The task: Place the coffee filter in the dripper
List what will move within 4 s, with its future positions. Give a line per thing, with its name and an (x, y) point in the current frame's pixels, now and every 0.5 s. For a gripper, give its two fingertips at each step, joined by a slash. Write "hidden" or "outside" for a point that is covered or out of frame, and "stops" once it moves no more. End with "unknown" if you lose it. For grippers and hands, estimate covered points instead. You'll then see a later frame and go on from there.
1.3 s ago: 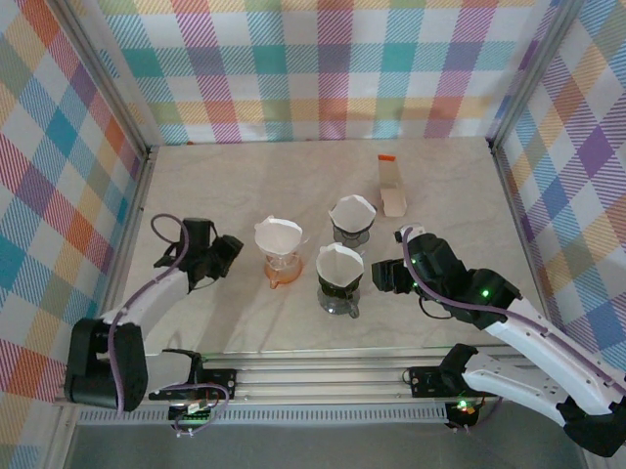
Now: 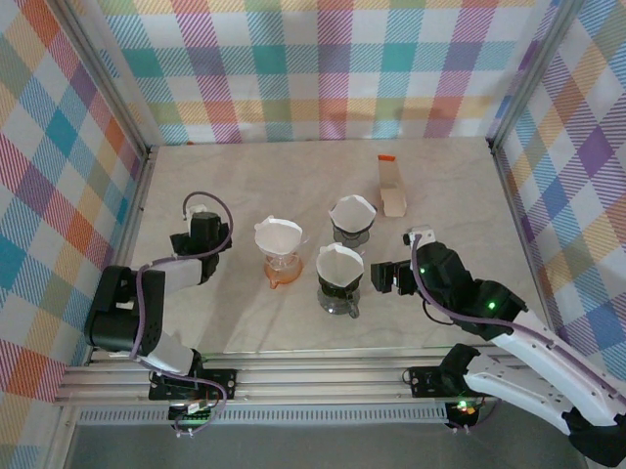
robot's right gripper: (376, 265)/(413, 257) (385, 265)/(423, 258) (411, 237)/(450, 240) (430, 233)/(465, 238) (417, 226)/(449, 229) stops

